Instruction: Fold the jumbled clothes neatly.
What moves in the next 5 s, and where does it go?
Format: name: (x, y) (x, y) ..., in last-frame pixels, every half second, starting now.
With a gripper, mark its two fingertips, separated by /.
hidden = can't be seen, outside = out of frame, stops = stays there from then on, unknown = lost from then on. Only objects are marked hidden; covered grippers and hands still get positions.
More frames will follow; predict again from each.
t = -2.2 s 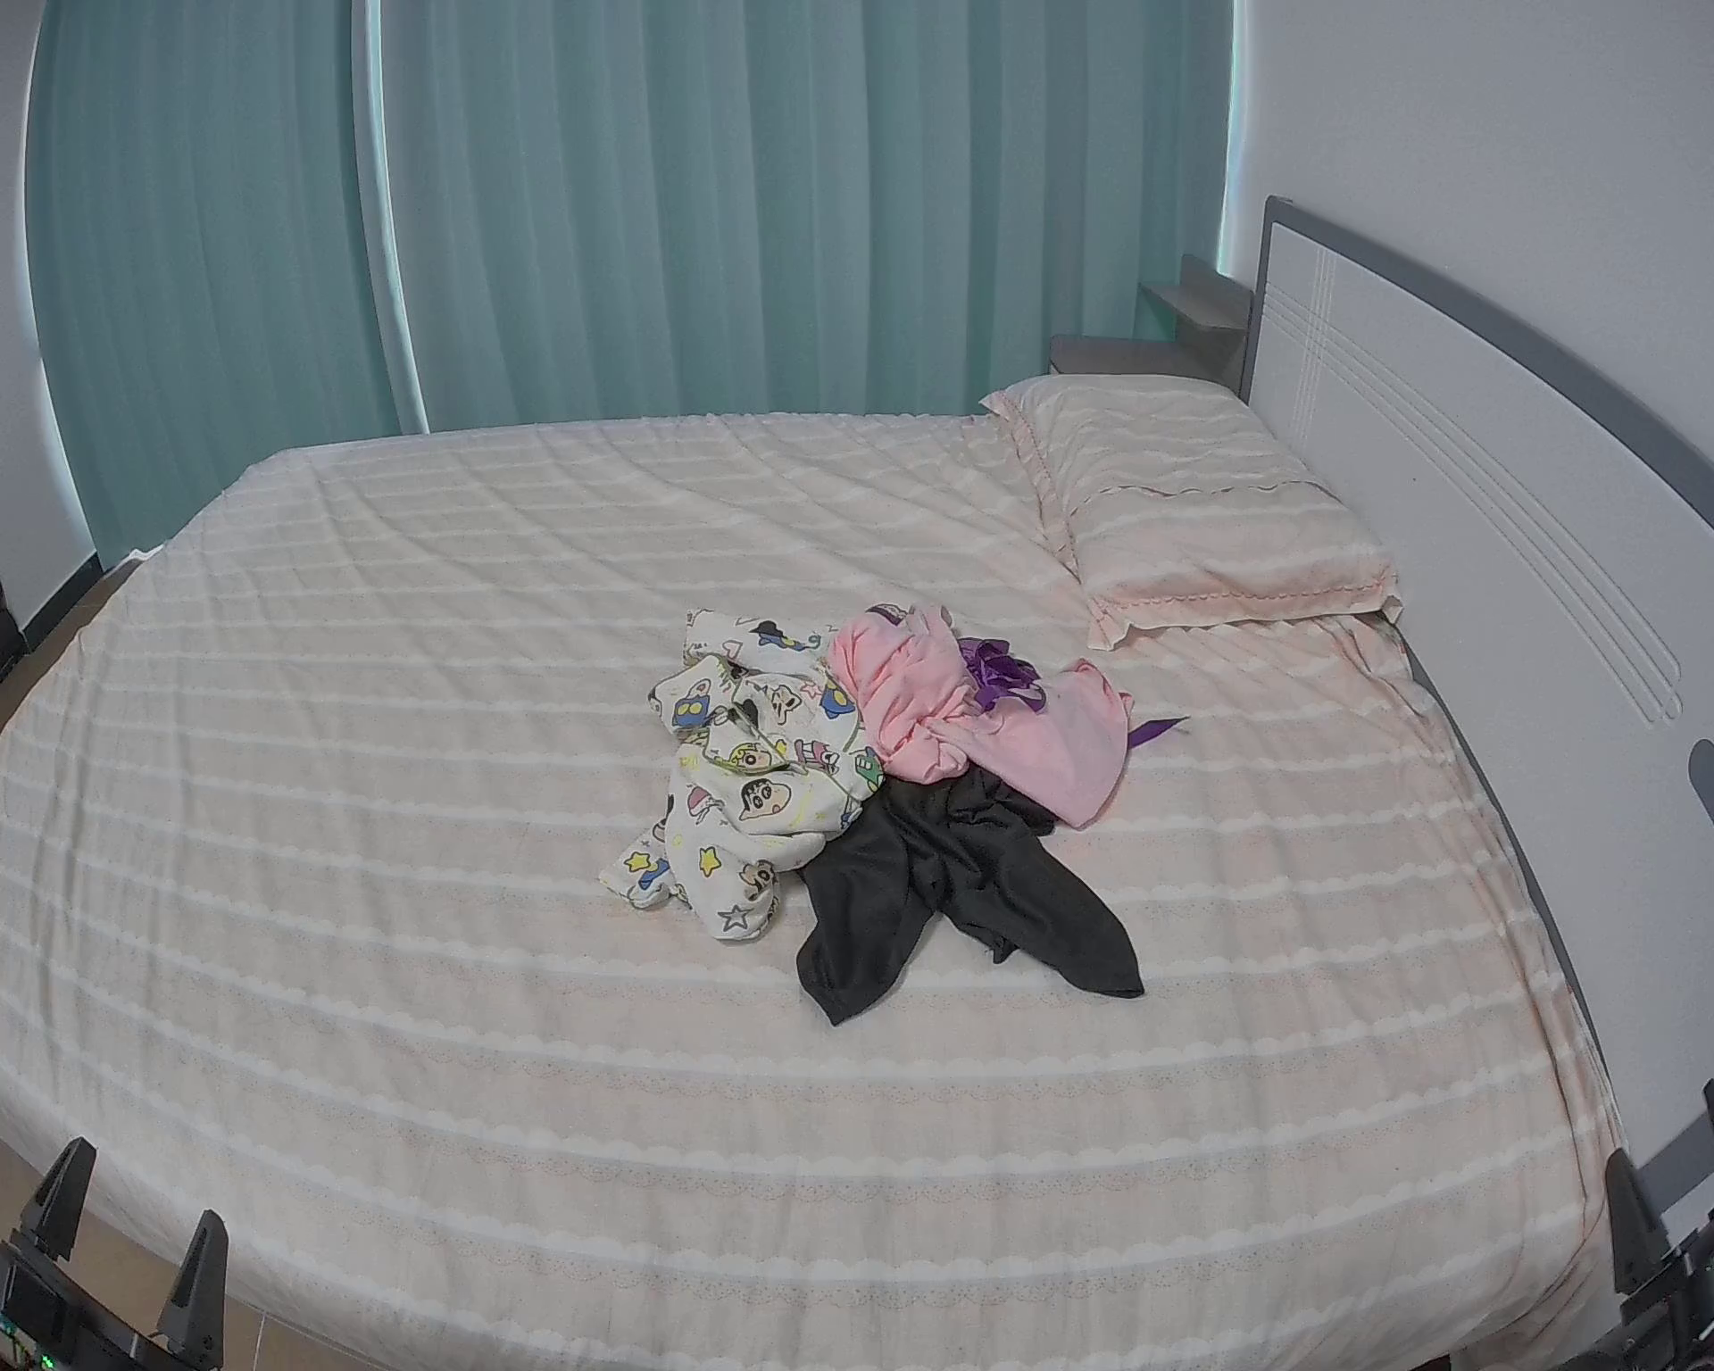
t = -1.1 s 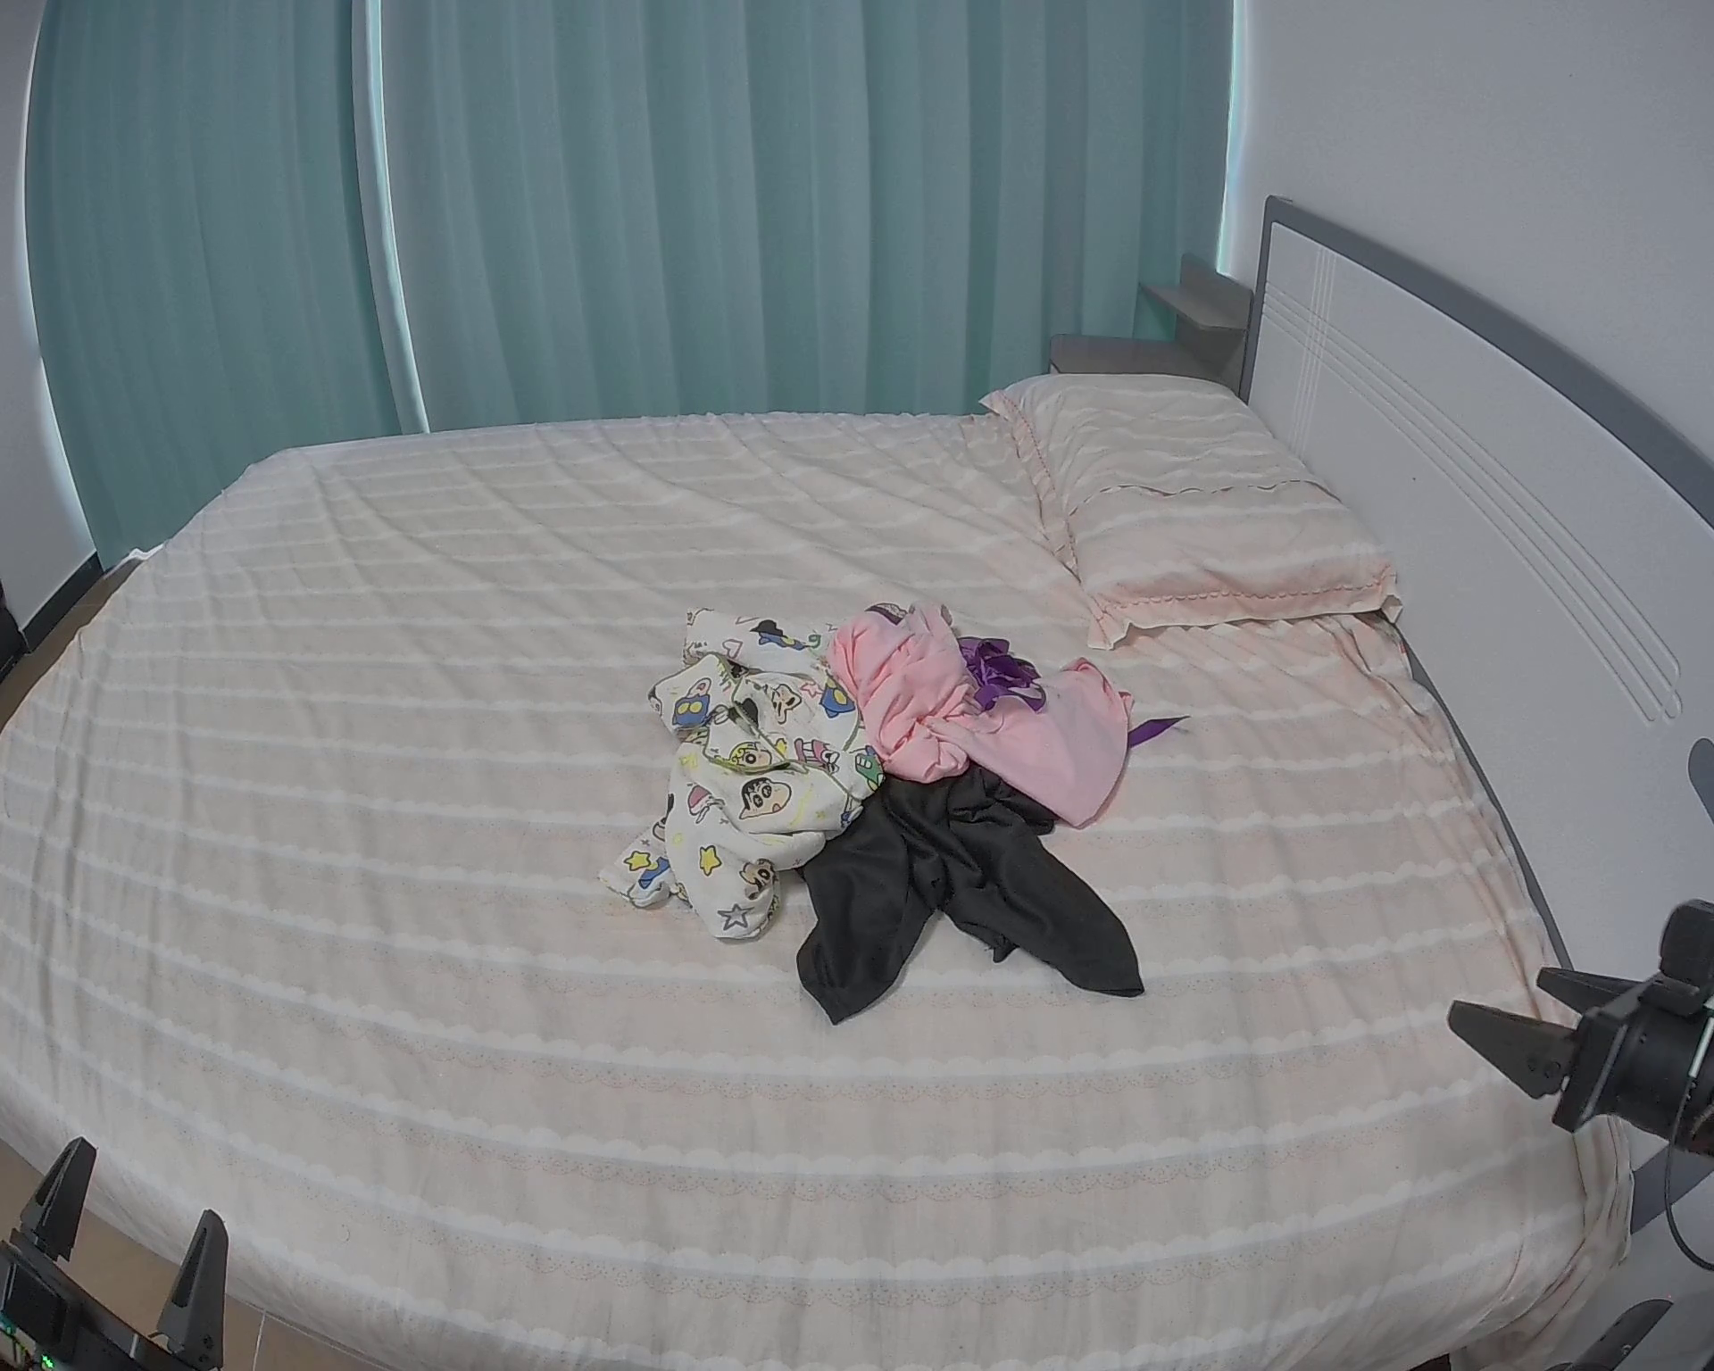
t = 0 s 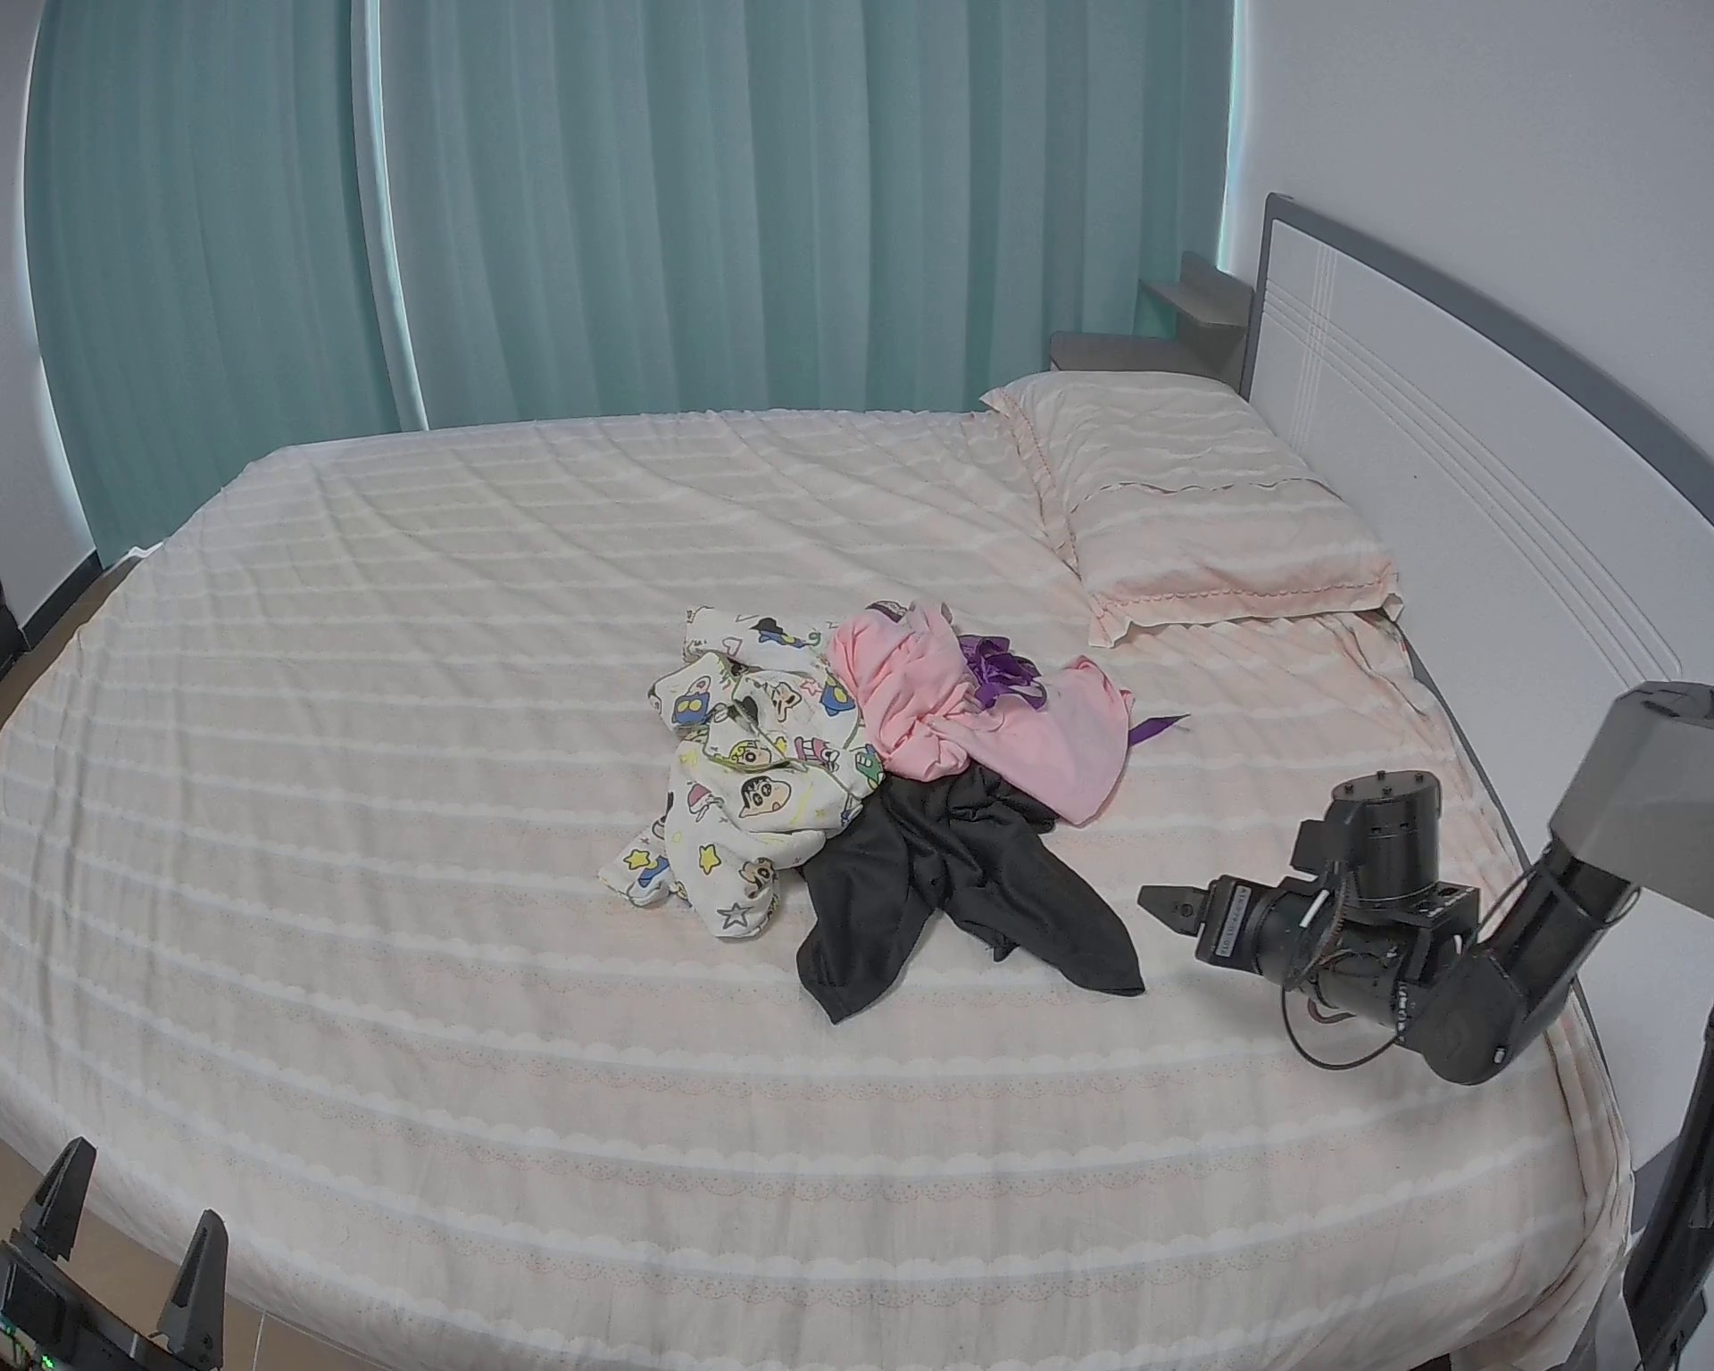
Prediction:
robot's left gripper: (87, 1144)/(210, 1213) (87, 1144)/(210, 1213) (87, 1144)/(210, 1213) (87, 1144)/(210, 1213) (88, 1144)/(211, 1213) (88, 1143)/(214, 1216) (91, 1146)/(211, 1214) (39, 1079)/(140, 1149) (212, 1078)/(318, 1153) (414, 1051)/(531, 1074) (612, 1005)/(743, 977)
robot's right gripper: (1147, 891)/(1249, 917) (1079, 909)/(1179, 934) (1031, 920)/(1133, 941) (1072, 935)/(1078, 937) (1100, 935)/(1104, 938) (1088, 950)/(1092, 955) (1076, 966)/(1080, 970) (1075, 970)/(1079, 974) (1079, 966)/(1082, 971) stops

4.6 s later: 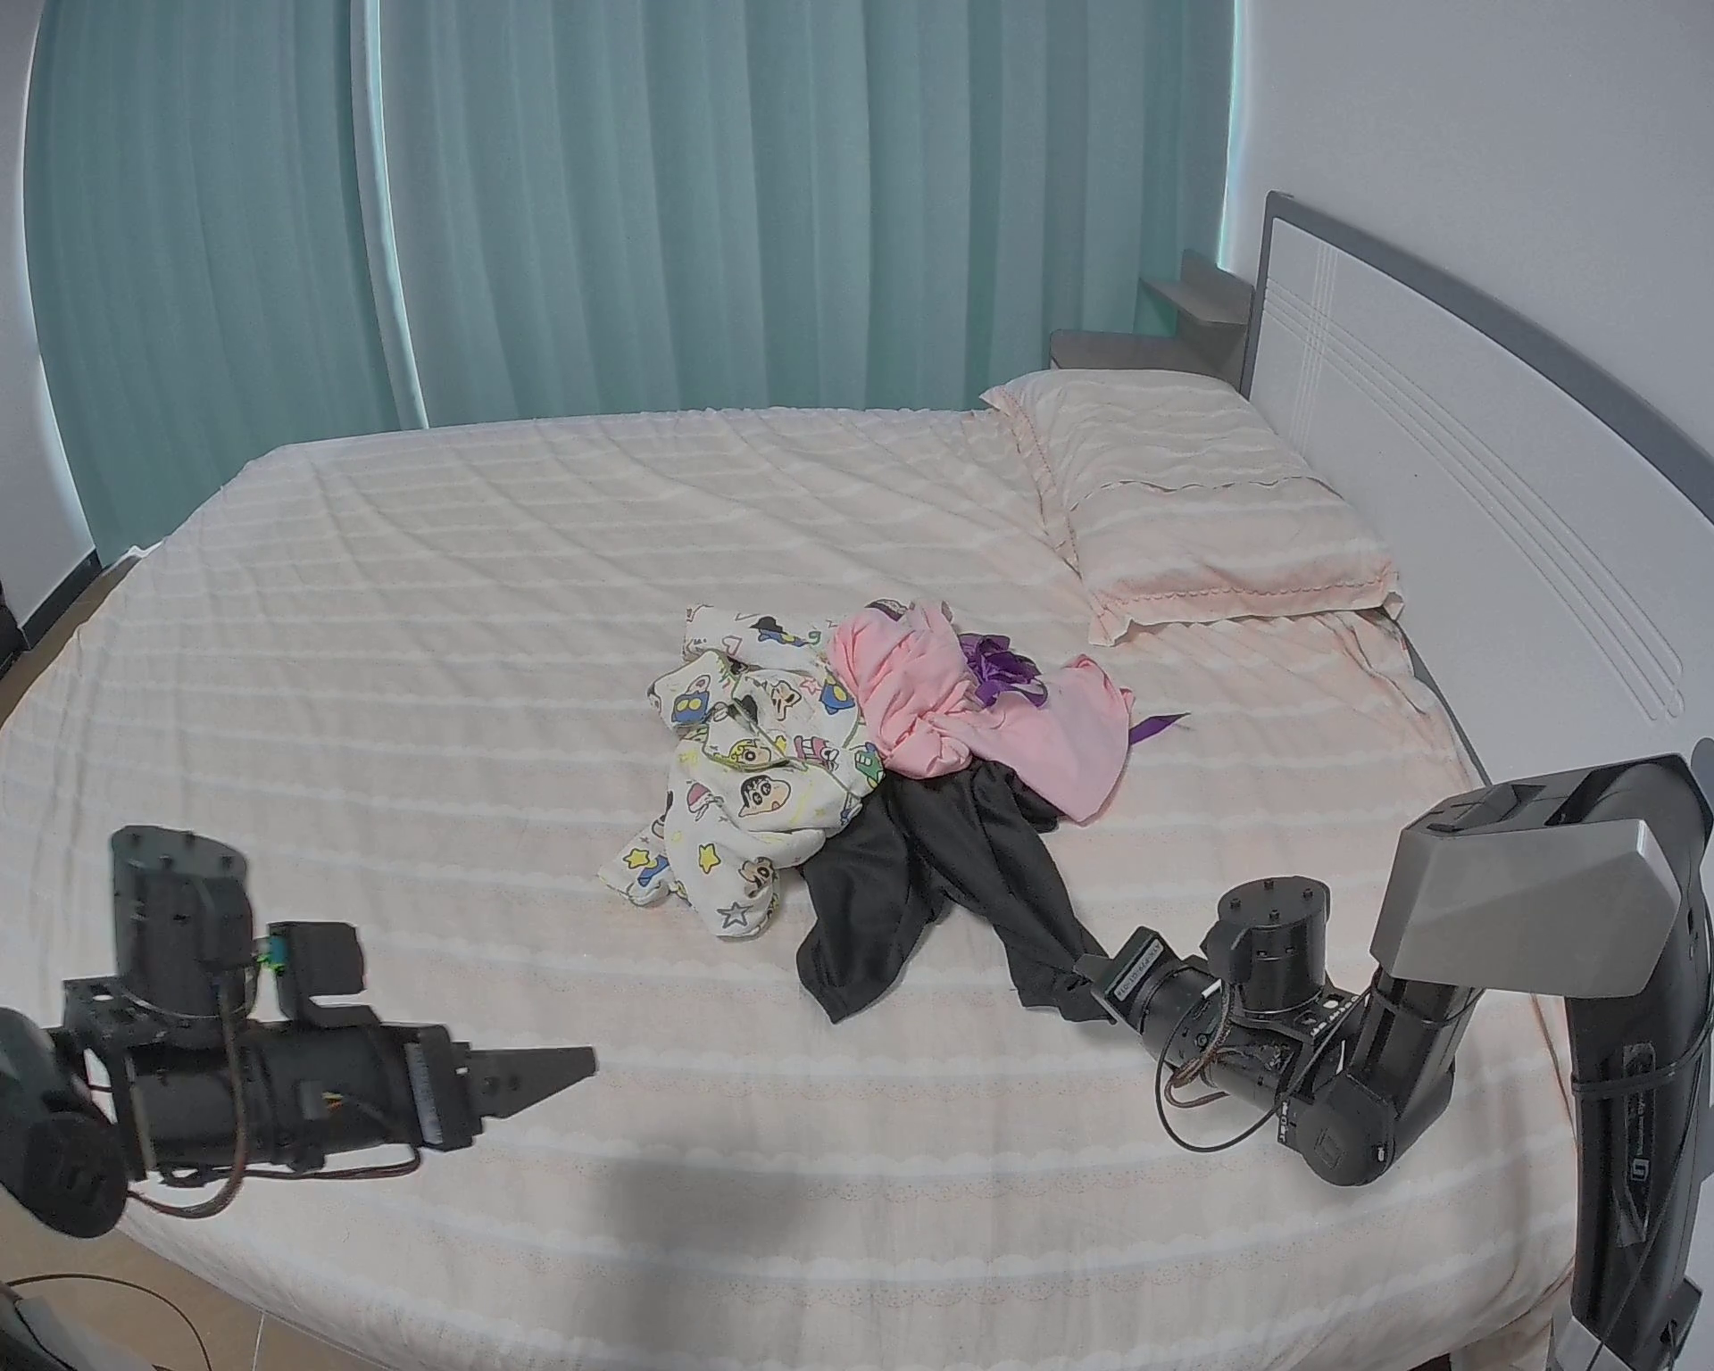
black T-shirt: (943, 870) (943, 870) (943, 870) (945, 870) (945, 870) (945, 868) (952, 849) (935, 862) (921, 996) (919, 974) (927, 954)
robot's left gripper: (467, 1051)/(587, 1057) (641, 1000)/(769, 968) (764, 979)/(882, 943) (802, 972)/(915, 937) (846, 967)/(878, 957) (820, 958)/(827, 955) (787, 772)/(794, 766) (616, 520)/(623, 510) (628, 775)/(635, 768) (653, 892)/(659, 885) (647, 892)/(653, 885)
robot's right gripper: (1085, 961)/(1088, 966) (1088, 962)/(1092, 966) (1088, 962)/(1092, 966) (1087, 963)/(1091, 968) (1086, 966)/(1090, 970) (1083, 950)/(1087, 954) (1110, 807)/(1113, 812) (1290, 447)/(1290, 455) (1196, 686)/(1198, 693) (1173, 756)/(1175, 762) (1168, 758)/(1170, 764)

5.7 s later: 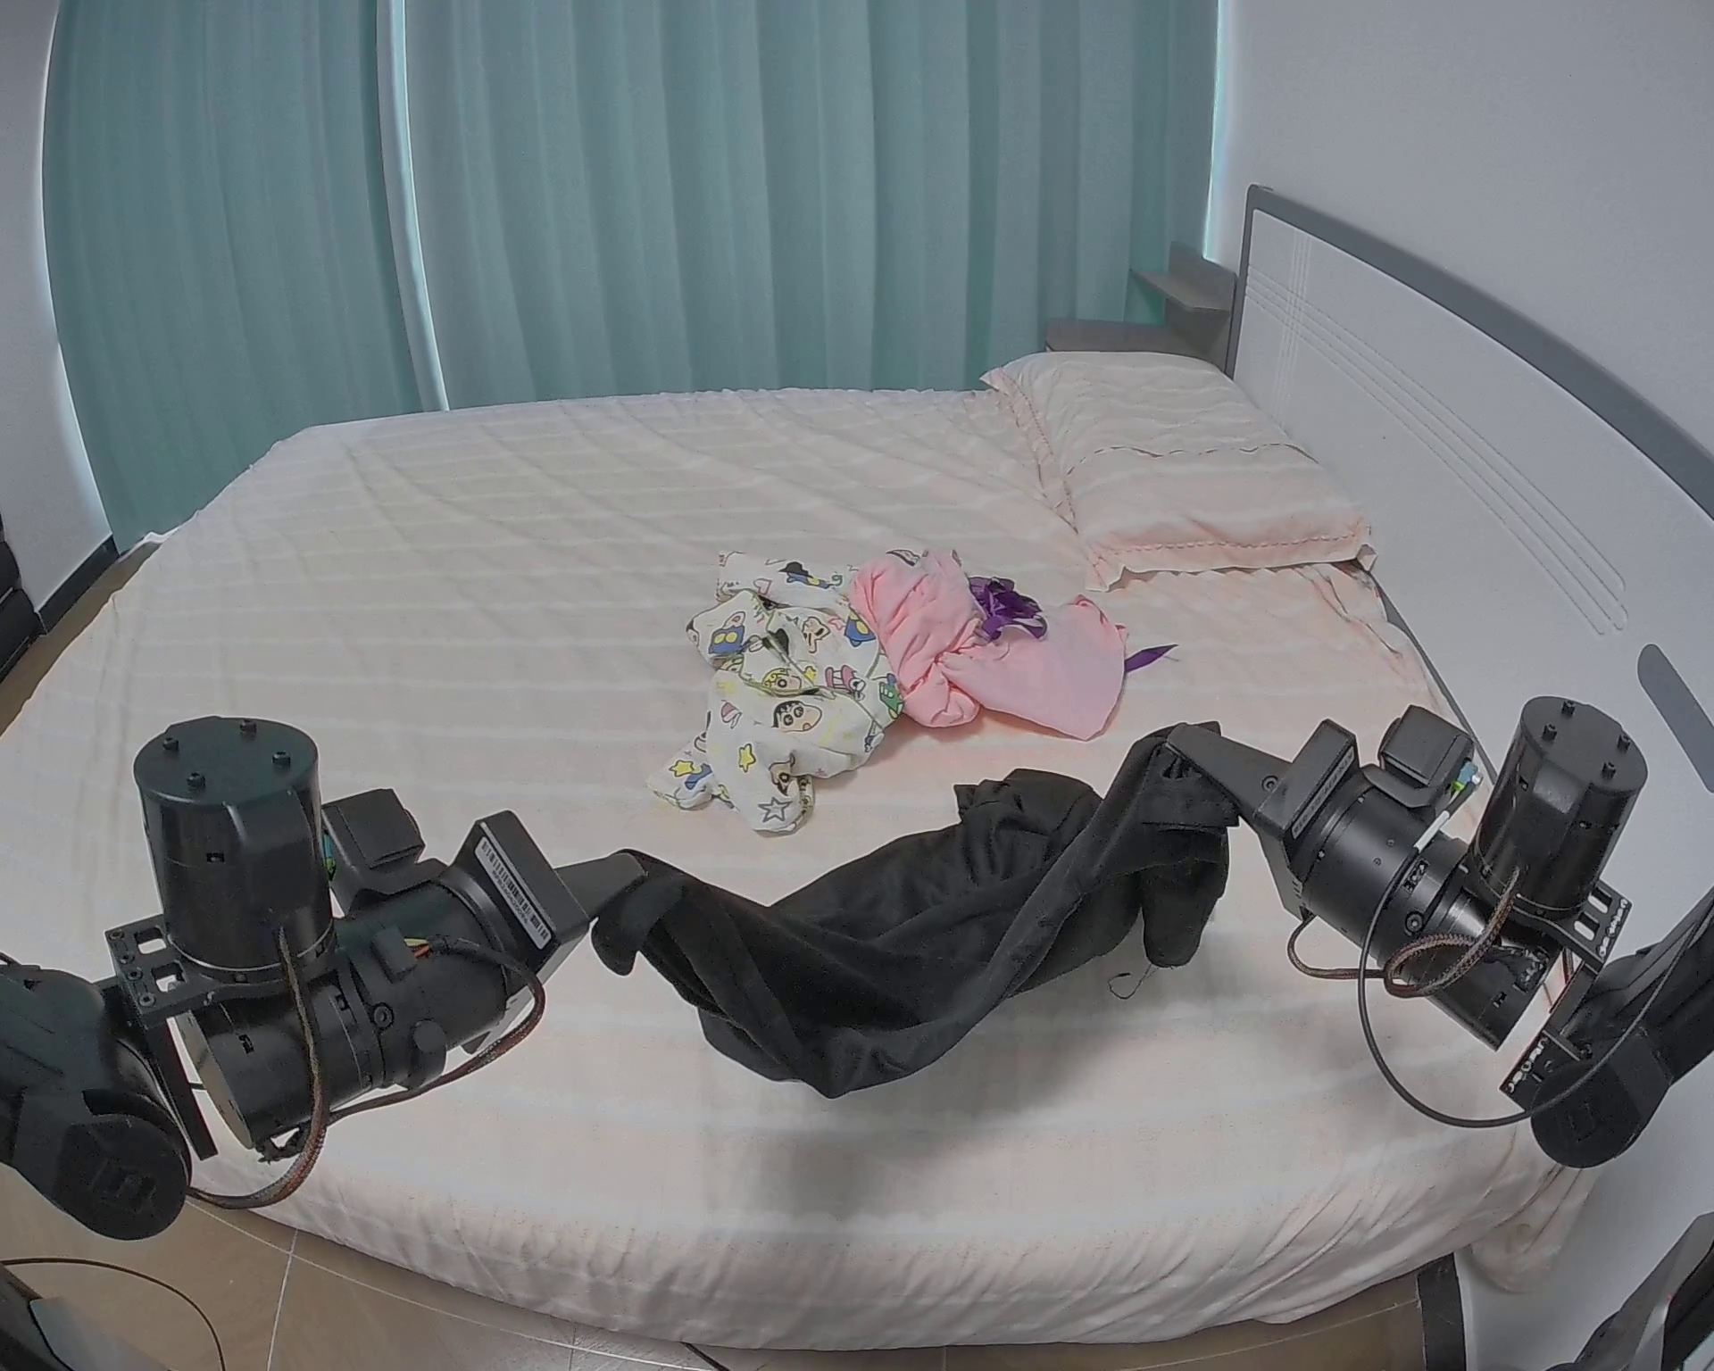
black T-shirt: (943, 927) (969, 924) (986, 935) (993, 947) (987, 955) (983, 958) (983, 963) (974, 960) (992, 932) (1030, 900) (1120, 875)
robot's left gripper: (625, 876)/(631, 869) (619, 864)/(625, 857) (613, 858)/(619, 851) (595, 841)/(601, 834) (590, 836)/(596, 829) (591, 837)/(596, 830) (592, 839)/(597, 832) (603, 846)/(609, 839) (594, 824)/(599, 817) (511, 725)/(515, 715) (480, 586)/(484, 574)
robot's right gripper: (1181, 735)/(1183, 741) (1190, 721)/(1193, 727) (1191, 717)/(1193, 723) (1195, 707)/(1198, 713) (1193, 707)/(1196, 713) (1195, 706)/(1197, 713) (1204, 697)/(1206, 703) (1205, 714)/(1208, 720) (1252, 695)/(1253, 701) (1547, 439)/(1540, 449) (1514, 84)/(1513, 95)

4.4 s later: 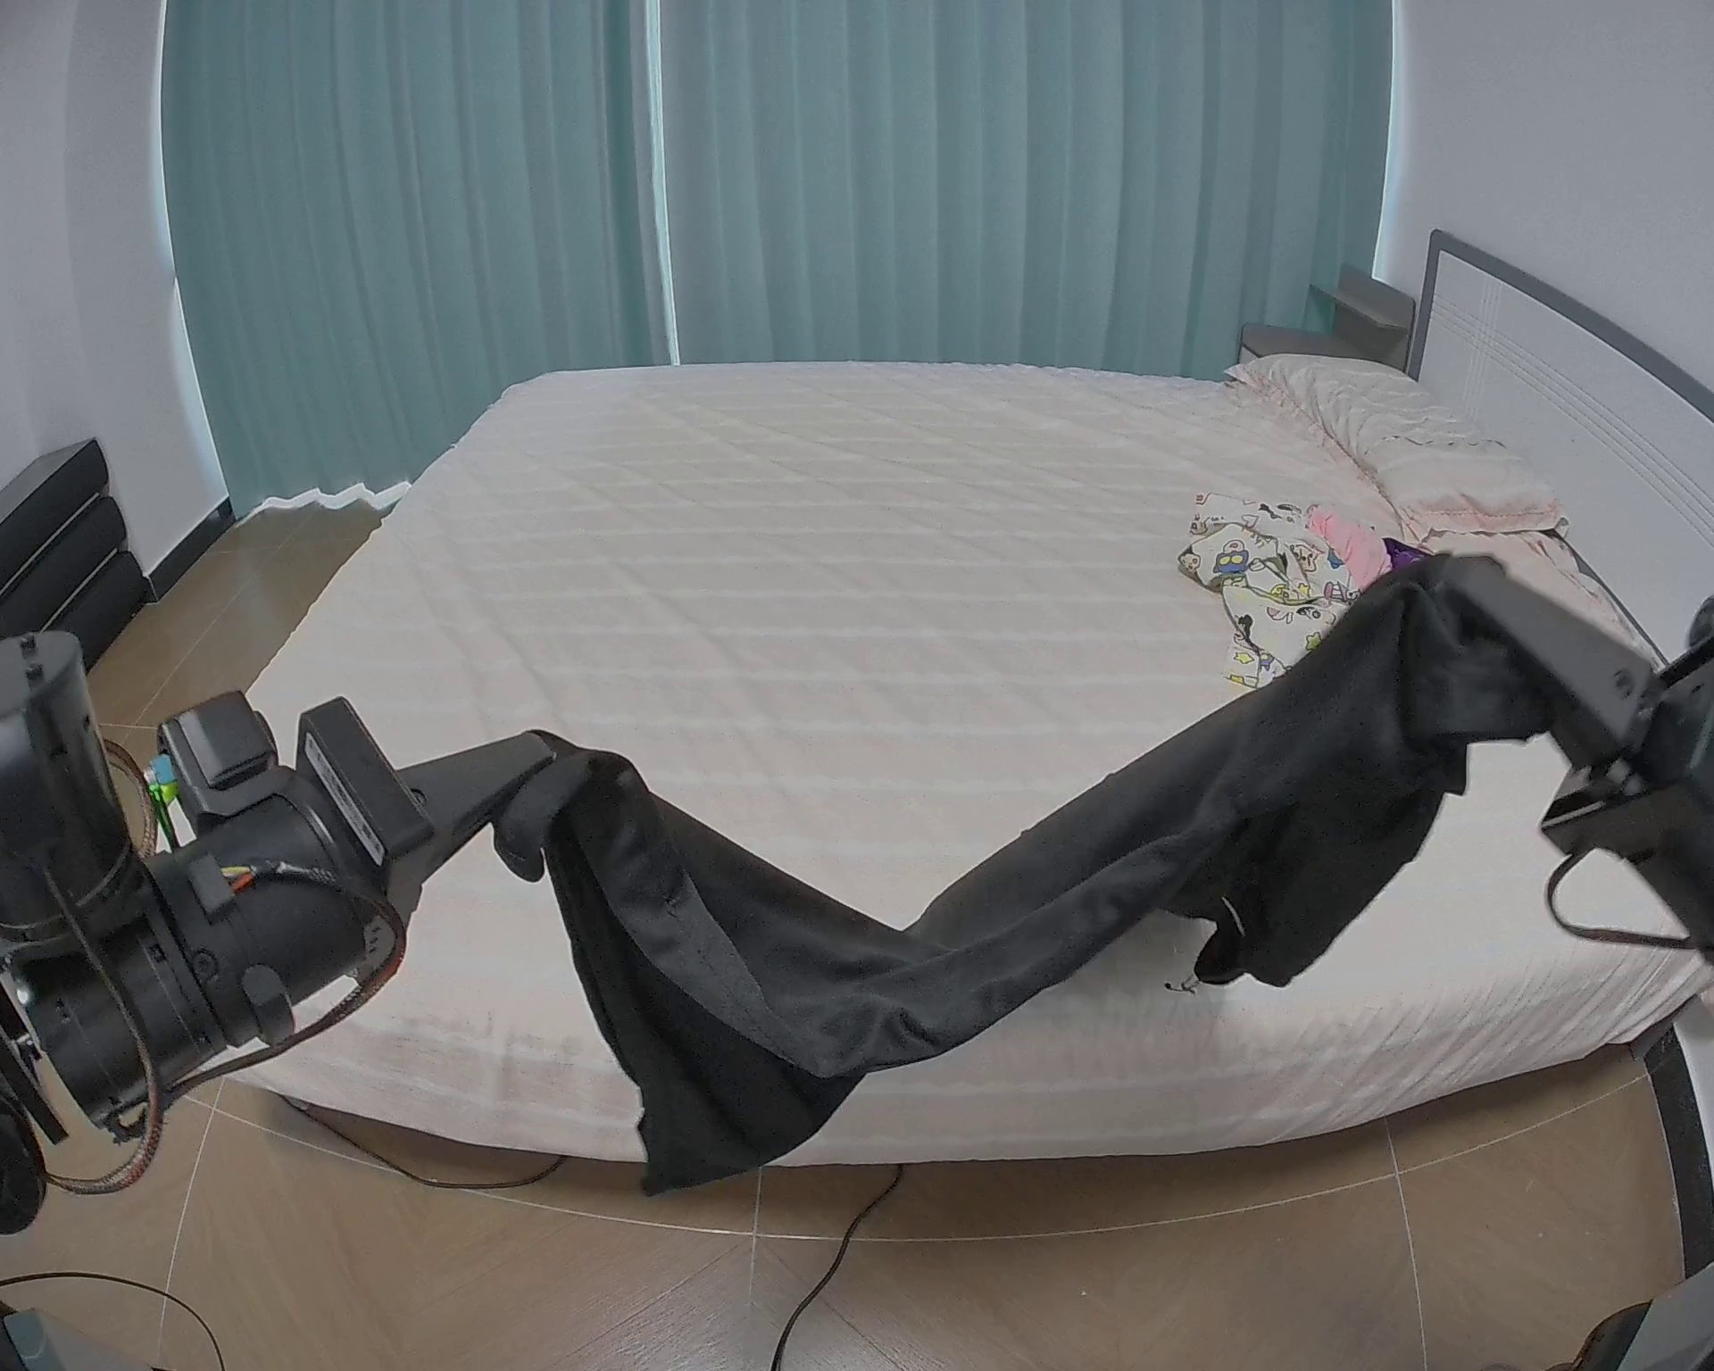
black T-shirt: (1012, 905) (1102, 880) (1069, 851) (1025, 861) (1022, 908) (1012, 966) (1003, 1015) (996, 1054) stops
robot's left gripper: (534, 759)/(539, 750) (460, 581)/(463, 569) (605, 670)/(611, 660) (622, 614)/(627, 606) (645, 656)/(650, 649) (658, 704)/(663, 697) (671, 753)/(689, 730) (596, 801)/(671, 711) (566, 836)/(644, 745) (567, 956)/(648, 856) (604, 1001)/(668, 885)
robot's right gripper: (1466, 554)/(1461, 563) (1588, 56)/(1585, 67) (1321, 300)/(1322, 308) (1289, 381)/(1291, 388) (1275, 374)/(1277, 381) (1233, 468)/(1235, 474) (1203, 517)/(1220, 554) (1181, 597)/(1242, 675) (1201, 699)/(1273, 763) (1227, 803)/(1304, 860) (1191, 938)/(1287, 962)

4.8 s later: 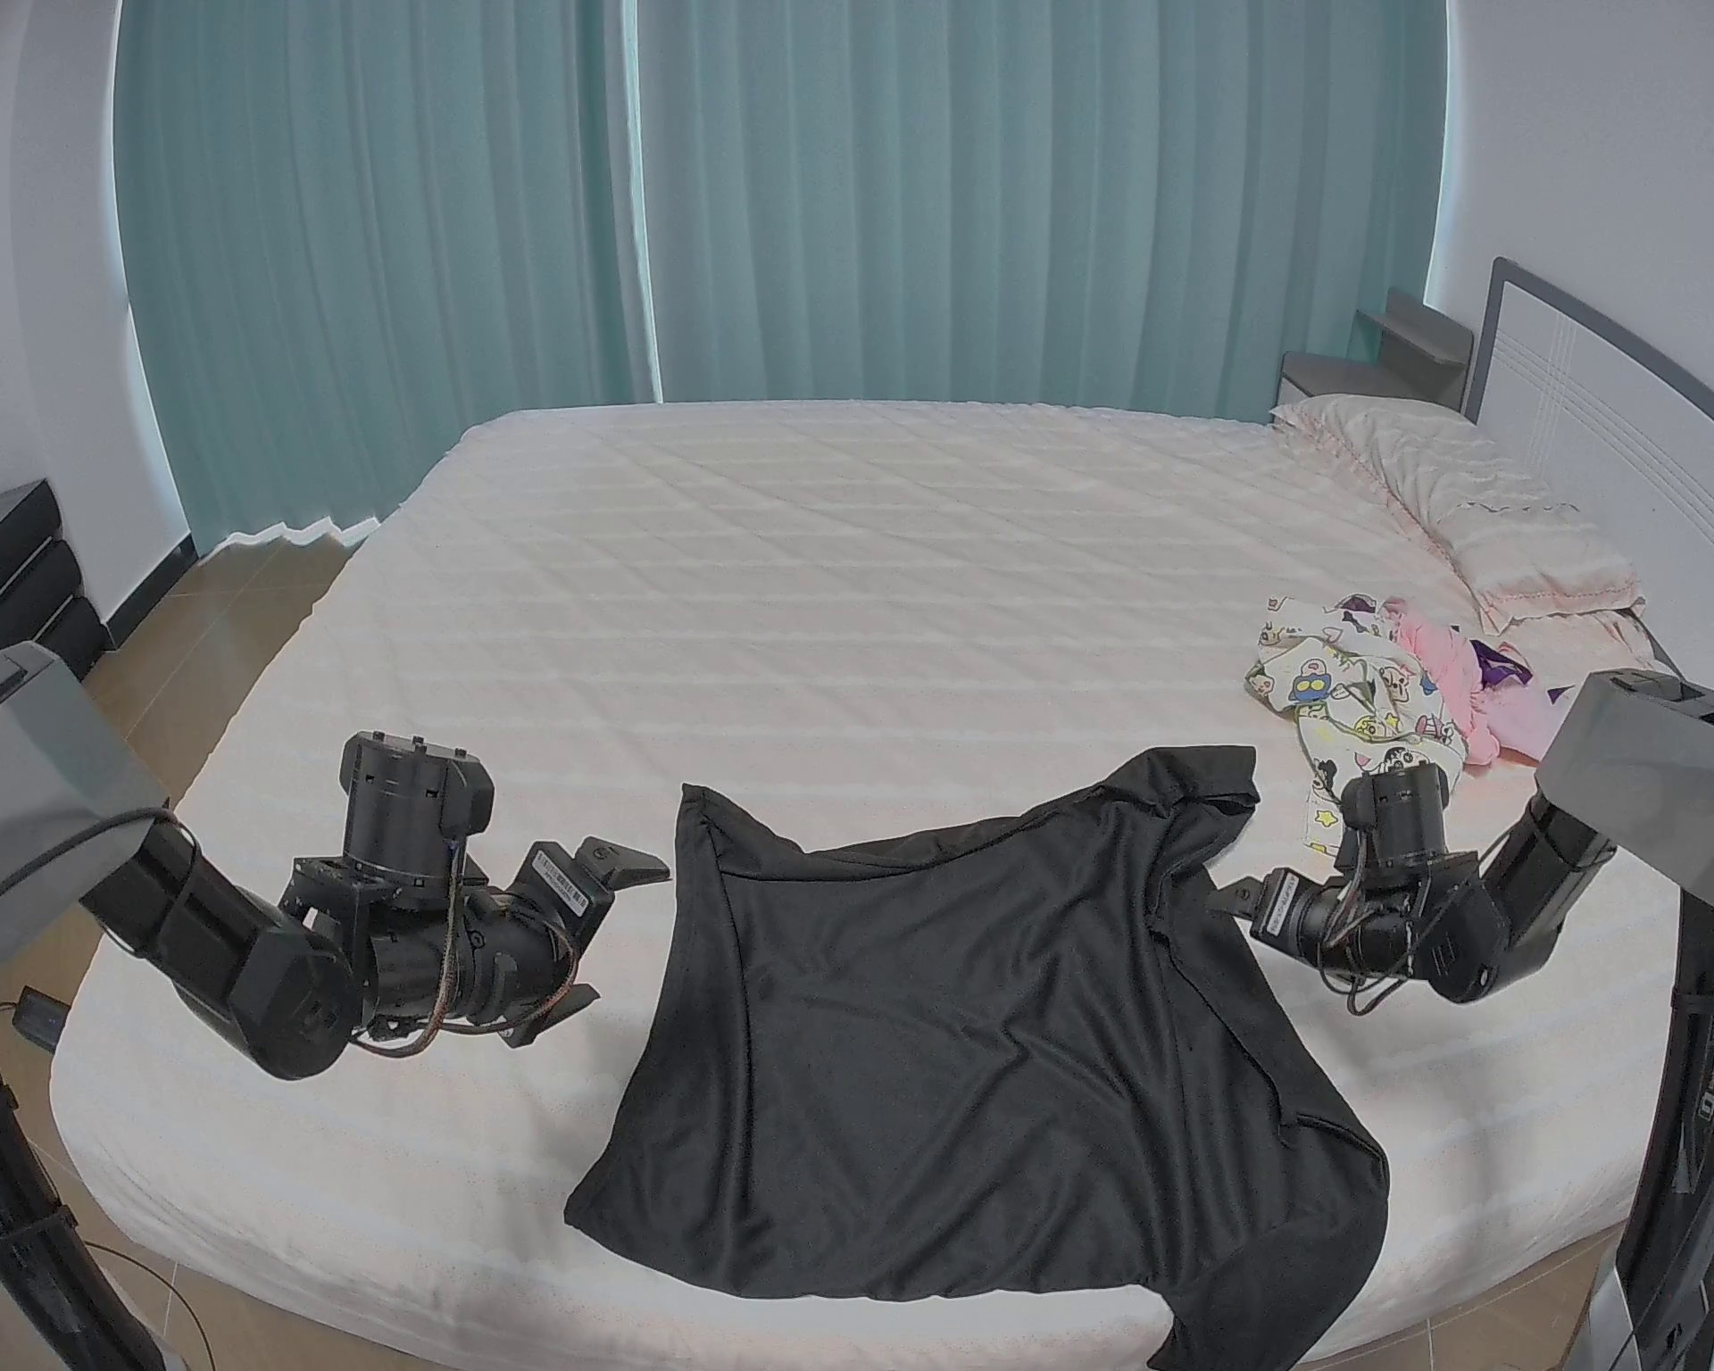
black T-shirt: (996, 1058) (996, 1058) (996, 1058) (1000, 1055) (1002, 1052) (1002, 1052) (1002, 1052) (1007, 1051) (1017, 1048) (1018, 1027) (1018, 975)
robot's left gripper: (593, 989)/(663, 874) (607, 1033)/(670, 918) (611, 1039)/(674, 925) (612, 1042)/(675, 928) (612, 1044)/(675, 931) (612, 1044)/(675, 931) (613, 1041)/(676, 929) (612, 1042)/(674, 929) (604, 1046)/(666, 935) (600, 1073)/(665, 965) (589, 1133)/(677, 1047)
robot's right gripper: (1217, 899)/(1304, 943) (1185, 974)/(1293, 972) (1192, 981)/(1298, 973) (1258, 929)/(1357, 935) (1324, 883)/(1412, 900) (1259, 870)/(1347, 895) (1225, 894)/(1285, 902) (1313, 848)/(1318, 849) (1316, 835)/(1390, 872) (1320, 848)/(1392, 898) (1354, 911)/(1418, 978)

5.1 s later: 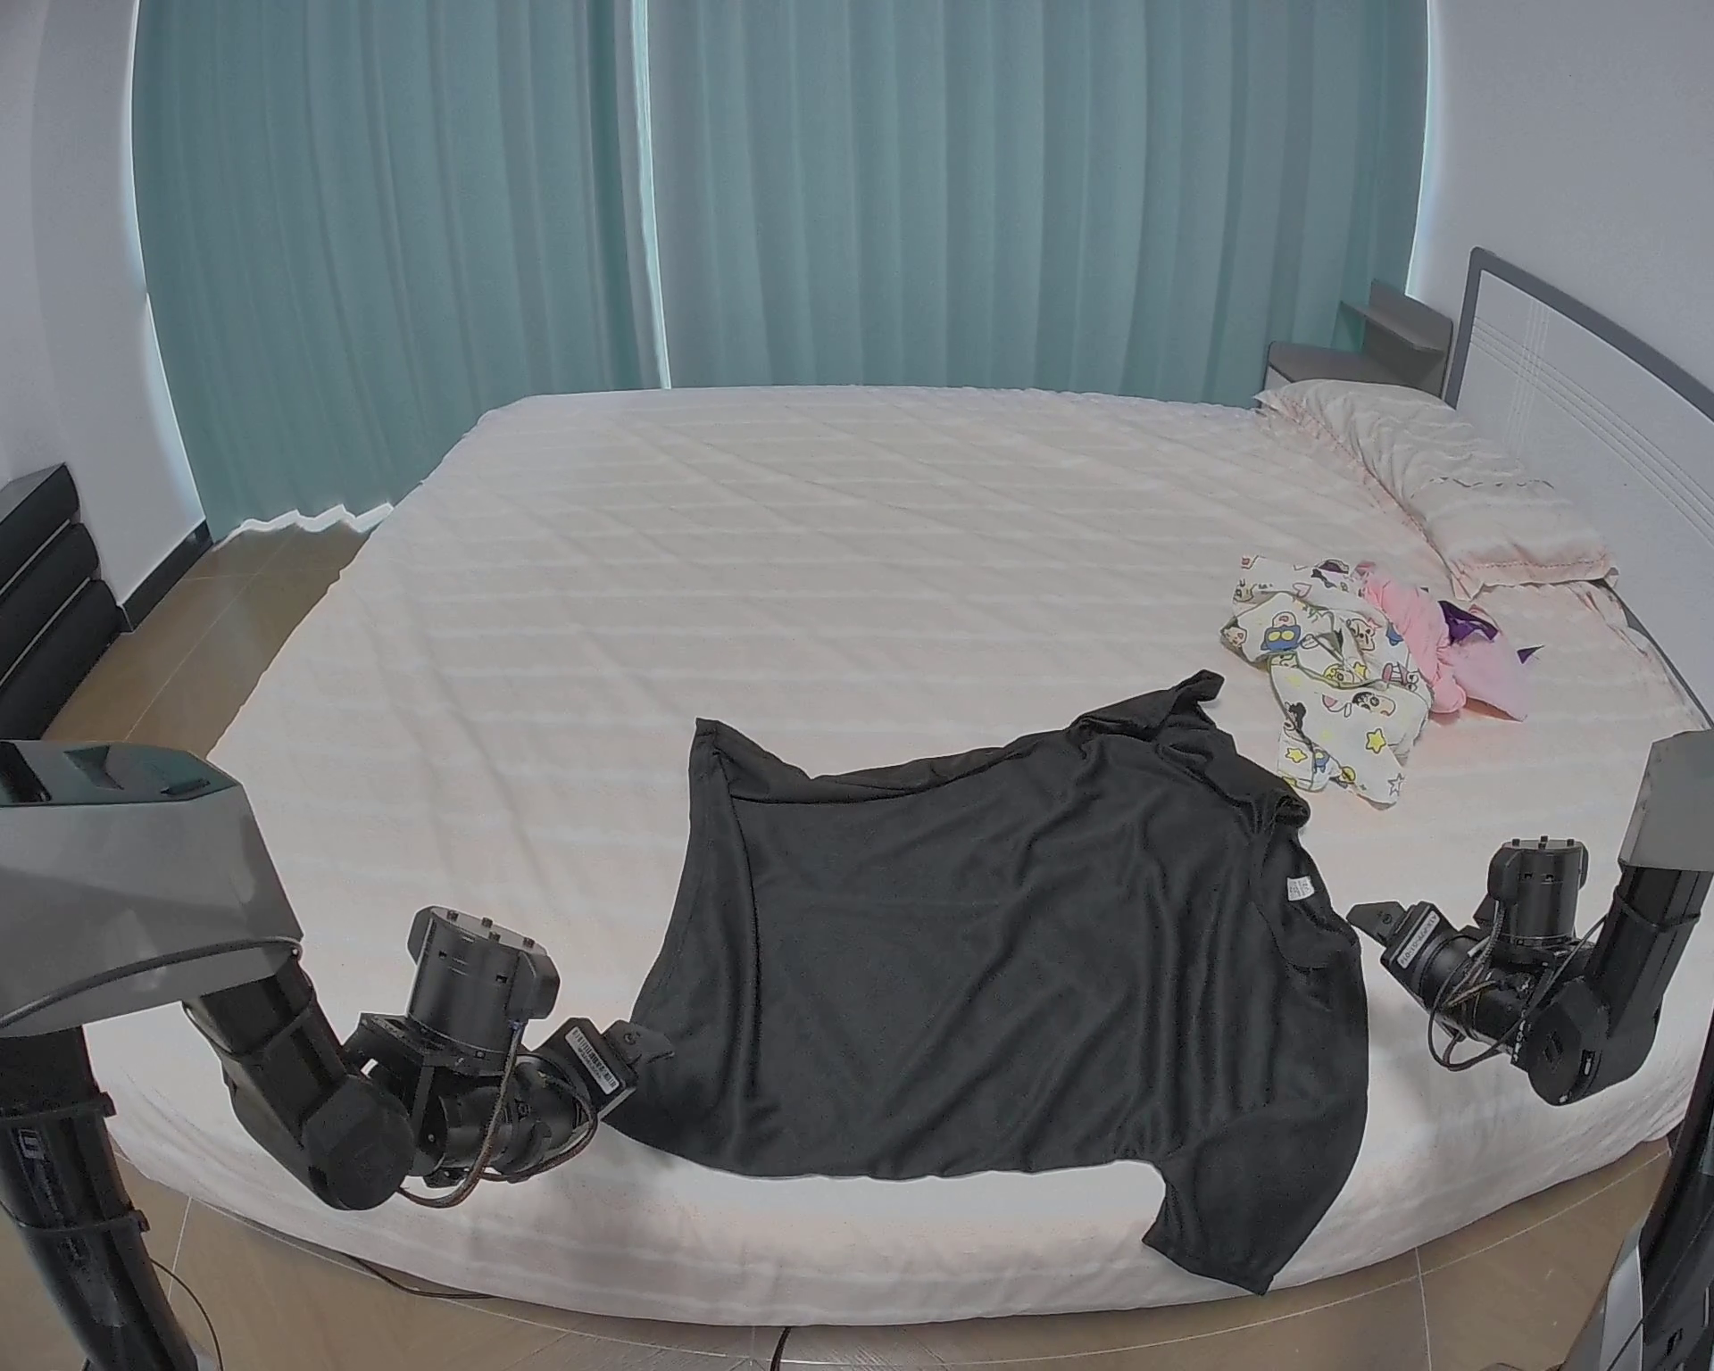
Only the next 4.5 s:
black T-shirt: (1018, 964) (1018, 956) (1010, 959) (1007, 964) (1007, 964) (1007, 973) (1007, 1039) (1007, 1085) (983, 1100) (952, 1110)
robot's left gripper: (571, 1129)/(664, 1049) (580, 1119)/(678, 1052) (577, 1143)/(583, 1140) (564, 1169)/(571, 1167) (521, 1172)/(637, 1129) (557, 1108)/(661, 1033) (547, 1094)/(647, 1015) (553, 1095)/(653, 1015) (548, 1078)/(645, 996) (543, 929)/(627, 843)

